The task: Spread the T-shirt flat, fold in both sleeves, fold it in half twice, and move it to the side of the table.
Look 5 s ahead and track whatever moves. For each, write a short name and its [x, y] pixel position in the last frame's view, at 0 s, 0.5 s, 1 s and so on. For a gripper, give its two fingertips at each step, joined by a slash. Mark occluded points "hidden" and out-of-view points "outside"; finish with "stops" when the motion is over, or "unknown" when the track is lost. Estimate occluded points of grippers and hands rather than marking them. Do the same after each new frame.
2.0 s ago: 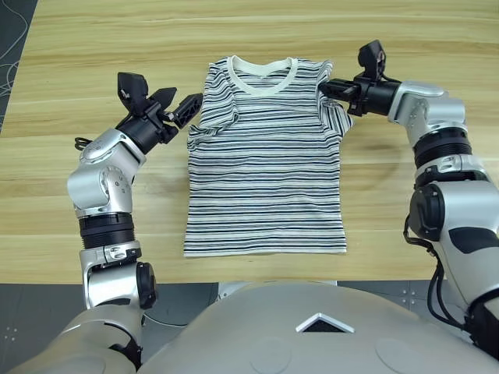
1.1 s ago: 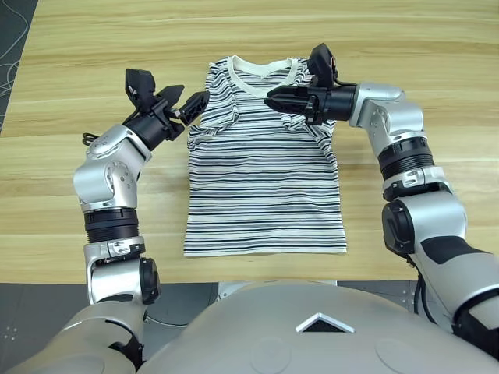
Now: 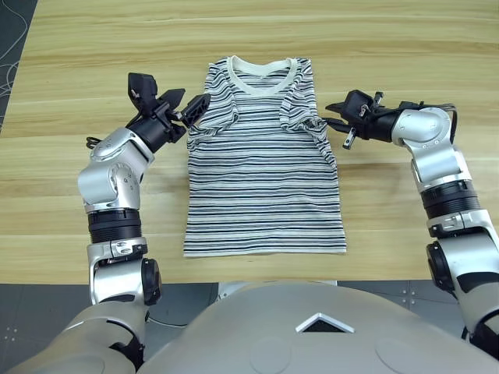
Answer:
black-and-white striped T-shirt: [264, 163] [264, 163] [264, 163] [264, 163] [264, 163] [264, 163] [264, 163] [264, 163] [264, 163] [267, 152] [273, 160]
left gripper: [186, 90]/[210, 95] [194, 127]/[202, 136] [203, 165]/[195, 177] [209, 198]/[189, 212] [208, 208]/[190, 222] [207, 219]/[191, 233] [218, 221]/[203, 232] [221, 222]/[211, 231] [216, 221]/[213, 223] [244, 208]/[241, 210] [243, 210]/[240, 213]
right gripper: [325, 108]/[320, 118] [337, 145]/[337, 155] [350, 182]/[353, 191] [357, 214]/[364, 222] [346, 223]/[353, 229] [335, 231]/[342, 236] [323, 227]/[331, 234] [315, 224]/[323, 229] [315, 226]/[320, 228] [312, 204]/[317, 208] [327, 213]/[336, 218]

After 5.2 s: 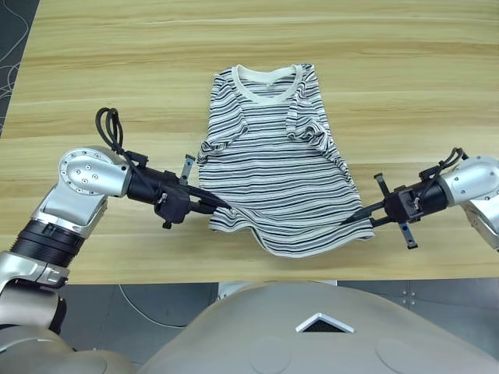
black-and-white striped T-shirt: [277, 167] [280, 181] [279, 173] [276, 150] [274, 138] [272, 134] [271, 132] [271, 133] [271, 134] [272, 151] [282, 166]
left gripper: [232, 208]/[228, 211] [221, 216]/[217, 219] [219, 186]/[216, 189] [222, 130]/[222, 134] [219, 106]/[219, 110] [211, 104]/[212, 107] [215, 101]/[216, 103] [237, 95]/[237, 98] [258, 90]/[259, 93] [288, 105]/[287, 108] [310, 118]/[309, 121]
right gripper: [340, 224]/[351, 228] [351, 243]/[364, 247] [347, 205]/[356, 211] [332, 130]/[335, 139] [330, 98]/[329, 106] [336, 95]/[335, 97] [337, 94]/[335, 97] [328, 96]/[325, 110] [320, 97]/[316, 122] [291, 178]/[297, 201] [328, 132]/[333, 159]

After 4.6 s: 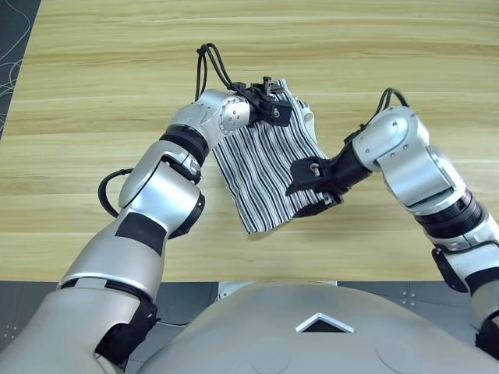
black-and-white striped T-shirt: [273, 154] [285, 169] [286, 175] [286, 175] [286, 175] [286, 175] [286, 175] [286, 175] [286, 175] [285, 174] [277, 183]
left gripper: [294, 108]/[293, 111] [314, 120]/[313, 123] [317, 123]/[316, 126] [329, 59]/[324, 87] [204, 142]/[204, 160] [224, 181]/[223, 196] [242, 202]/[240, 215] [252, 201]/[248, 215] [259, 202]/[253, 213] [261, 202]/[257, 207] [249, 219]/[246, 223]
right gripper: [285, 194]/[292, 217] [338, 117]/[343, 145] [356, 100]/[359, 129] [350, 97]/[352, 128] [349, 162]/[352, 182] [341, 183]/[347, 198] [332, 195]/[339, 207] [317, 198]/[326, 209] [309, 202]/[319, 210] stops

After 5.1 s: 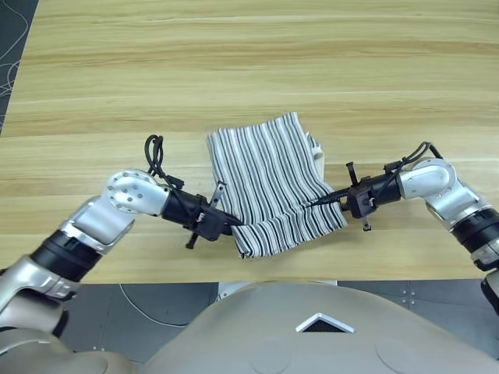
black-and-white striped T-shirt: [274, 186] [281, 187] [284, 185] [280, 177] [277, 168] [281, 156] [290, 147] stops
left gripper: [245, 225]/[242, 229] [246, 204]/[242, 209] [246, 184]/[242, 189] [245, 170]/[241, 175] [241, 162]/[240, 168] [235, 161]/[237, 168] [223, 139]/[228, 145] [232, 100]/[238, 108] [265, 108]/[270, 120] [278, 143]/[282, 150] [269, 131]/[273, 136]
right gripper: [309, 205]/[321, 211] [319, 200]/[328, 210] [323, 194]/[330, 207] [304, 180]/[310, 196] [291, 152]/[294, 172] [300, 119]/[293, 135] [340, 94]/[329, 106] [317, 69]/[303, 88] [289, 124]/[281, 139] [288, 122]/[281, 138] [289, 129]/[282, 145]

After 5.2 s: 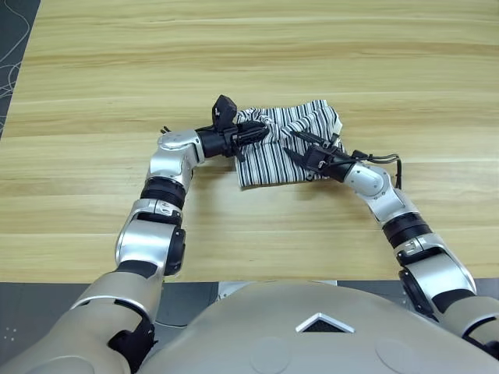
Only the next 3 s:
black-and-white striped T-shirt: [289, 144] [288, 141] [284, 142] [278, 142] [393, 129] [436, 128] [453, 130]
left gripper: [265, 125]/[269, 130] [252, 115]/[257, 120] [225, 93]/[230, 97] [173, 78]/[177, 78] [120, 77]/[123, 74] [109, 67]/[112, 65] [108, 55]/[112, 55]
right gripper: [290, 132]/[283, 148] [291, 128]/[283, 144] [286, 125]/[279, 142] [270, 122]/[263, 138] [386, 111]/[383, 119] [408, 81]/[398, 87] [398, 46]/[377, 51]

